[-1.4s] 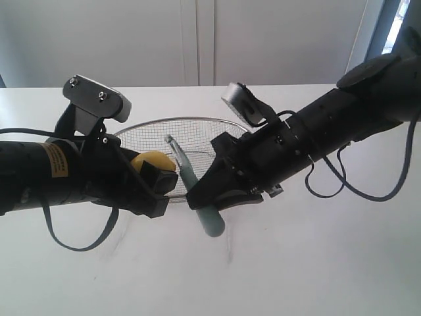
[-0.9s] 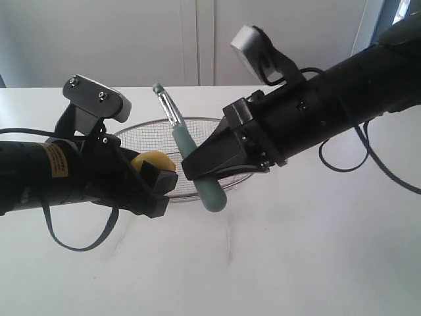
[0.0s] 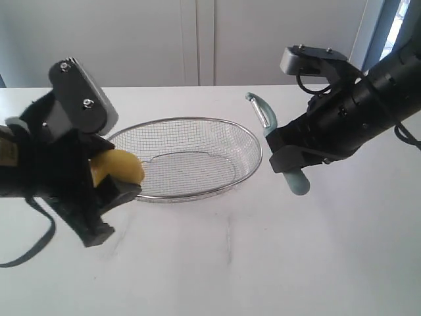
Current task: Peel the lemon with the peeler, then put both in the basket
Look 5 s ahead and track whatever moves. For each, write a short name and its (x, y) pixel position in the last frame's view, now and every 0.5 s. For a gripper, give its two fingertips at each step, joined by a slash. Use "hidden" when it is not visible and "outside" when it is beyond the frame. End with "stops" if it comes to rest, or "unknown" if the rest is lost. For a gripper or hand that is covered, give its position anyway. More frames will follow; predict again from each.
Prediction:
yellow lemon: (116, 172) (107, 173) (98, 174) (93, 174) (93, 174) (93, 174) (94, 173) (97, 169) (120, 145) (155, 135) (162, 167)
teal peeler: (278, 144) (255, 136) (233, 127) (219, 136) (218, 157) (219, 164) (211, 171) stops
oval wire mesh basket: (180, 159) (180, 159) (180, 159) (181, 161) (184, 163) (186, 165) stops
robot's left gripper: (103, 149)/(135, 190) (63, 158)/(101, 195) (73, 160)/(112, 194) (75, 159)/(114, 193) (75, 158)/(114, 192) (76, 158)/(114, 192) (76, 157)/(115, 191) (81, 151)/(119, 186) (98, 149)/(133, 184) (154, 138)/(185, 157) (156, 160)/(185, 181)
robot's right gripper: (273, 167)/(288, 164) (273, 161)/(287, 157) (244, 122)/(257, 121) (210, 166)/(222, 163) (218, 176)/(229, 171) (219, 181)/(230, 176) (214, 176)/(231, 169) (259, 112)/(259, 112) (313, 157)/(313, 157) (311, 147)/(311, 147) (311, 147)/(311, 147)

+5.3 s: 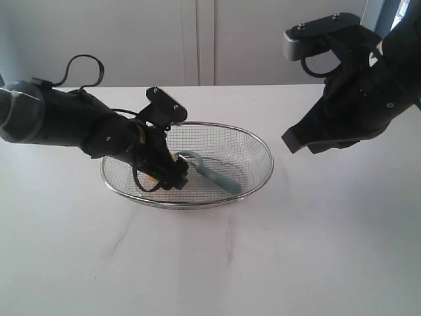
robot's left gripper: (153, 149)/(189, 175) (76, 153)/(78, 155) outside outside outside outside outside outside outside stops
robot's right gripper: (311, 147)/(311, 147) (311, 147)/(311, 147) (305, 133)/(305, 133) (303, 131)/(304, 131) (303, 131)/(304, 131) (303, 131)/(304, 131) (303, 130)/(303, 130) (303, 129)/(303, 129) (302, 129)/(302, 129) (302, 130)/(302, 130) (343, 68)/(343, 68)

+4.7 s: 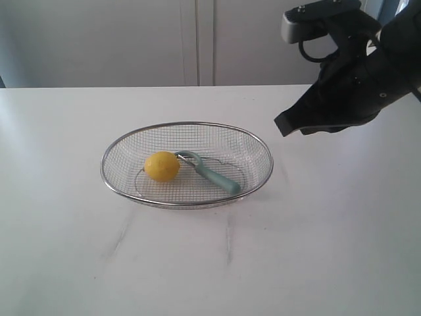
robot's right gripper: (303, 125)/(304, 125) (411, 24)/(411, 23) outside outside outside outside outside outside outside stops

